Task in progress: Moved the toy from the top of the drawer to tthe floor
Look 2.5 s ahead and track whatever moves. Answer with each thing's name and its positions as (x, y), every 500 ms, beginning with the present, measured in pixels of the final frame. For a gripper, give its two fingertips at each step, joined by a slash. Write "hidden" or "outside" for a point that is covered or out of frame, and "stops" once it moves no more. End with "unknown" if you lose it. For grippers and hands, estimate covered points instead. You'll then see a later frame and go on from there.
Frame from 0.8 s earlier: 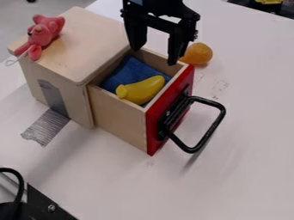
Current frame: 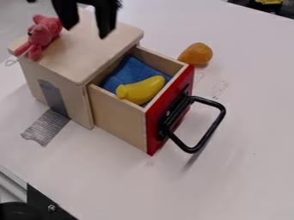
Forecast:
pink plush toy: (41, 35) (41, 35) (41, 36) (42, 36) (57, 68) (57, 110)
black robot gripper: (69, 29)/(103, 39) (21, 20)/(53, 27) (17, 31)/(45, 38) (25, 45)/(47, 52) (43, 73)/(61, 81) (44, 115)/(62, 125)

